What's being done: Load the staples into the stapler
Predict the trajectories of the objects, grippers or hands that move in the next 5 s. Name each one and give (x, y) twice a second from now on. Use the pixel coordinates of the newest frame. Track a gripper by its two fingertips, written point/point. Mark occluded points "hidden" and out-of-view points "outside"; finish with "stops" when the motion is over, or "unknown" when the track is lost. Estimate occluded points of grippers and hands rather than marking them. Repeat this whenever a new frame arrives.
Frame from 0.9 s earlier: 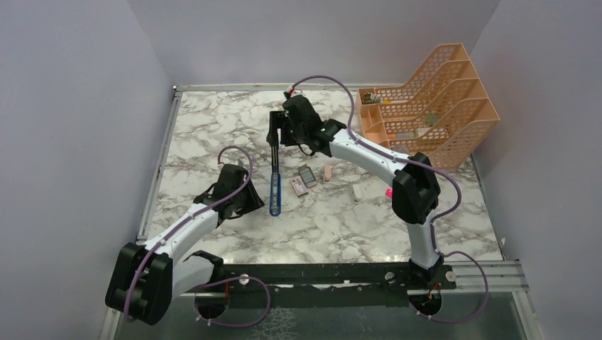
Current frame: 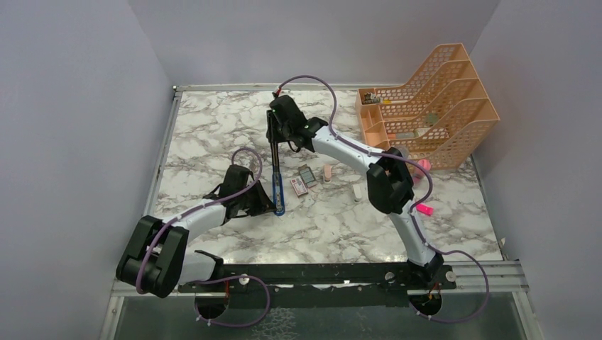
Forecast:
blue and black stapler: (276, 169) (277, 171) (277, 177) (277, 185) (274, 187) stops
robot's left gripper: (274, 208)/(276, 207) (277, 207)/(277, 206) (277, 206)/(278, 206) (274, 200)/(274, 200) (274, 198)/(274, 198) (263, 203)/(268, 200) (261, 204)/(268, 199) (263, 204)/(269, 200) (262, 202)/(268, 198) (244, 183)/(261, 175) (205, 158)/(235, 150)
robot's right gripper: (268, 136)/(276, 135) (266, 141)/(274, 139) (269, 156)/(276, 153) (274, 176)/(281, 174) (282, 194)/(288, 191) (281, 199)/(289, 196) (278, 200)/(291, 194) (278, 195)/(285, 192) (277, 196)/(283, 193) (281, 194)/(302, 183) (336, 169)/(365, 162)

